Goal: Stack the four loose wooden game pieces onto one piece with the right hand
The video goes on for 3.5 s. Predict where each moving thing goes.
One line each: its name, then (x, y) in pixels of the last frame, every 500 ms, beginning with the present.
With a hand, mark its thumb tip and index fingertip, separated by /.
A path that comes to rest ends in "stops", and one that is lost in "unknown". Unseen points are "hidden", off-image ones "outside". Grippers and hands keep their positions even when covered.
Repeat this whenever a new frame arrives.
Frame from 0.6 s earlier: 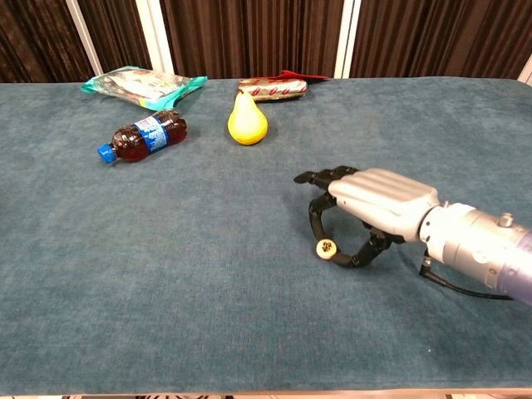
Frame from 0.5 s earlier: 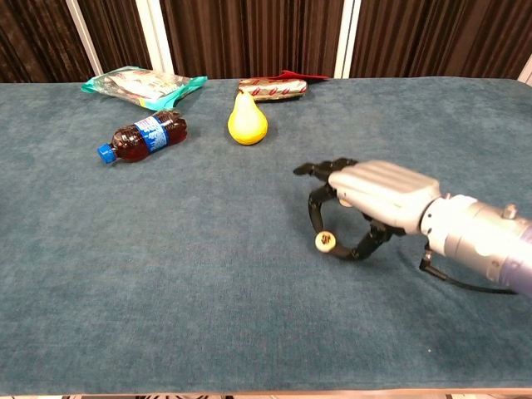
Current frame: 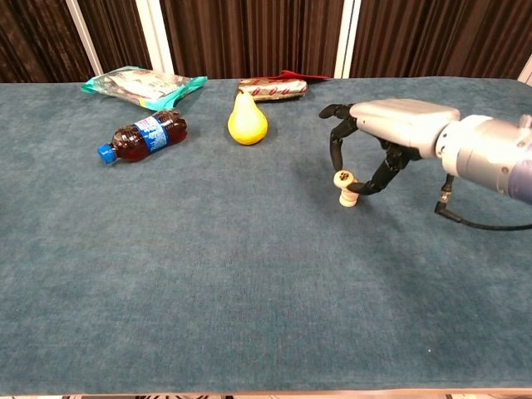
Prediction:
round wooden game piece with black character: (343, 179) (351, 177) (356, 177) (356, 179) stops
silver robot hand with black fingers: (351, 187)/(338, 168) (358, 184)/(347, 167) (363, 183)/(352, 167) (362, 185)/(351, 169) (359, 187)/(348, 171) (360, 180)/(347, 162) (404, 153)/(383, 118) (465, 126)/(437, 70)

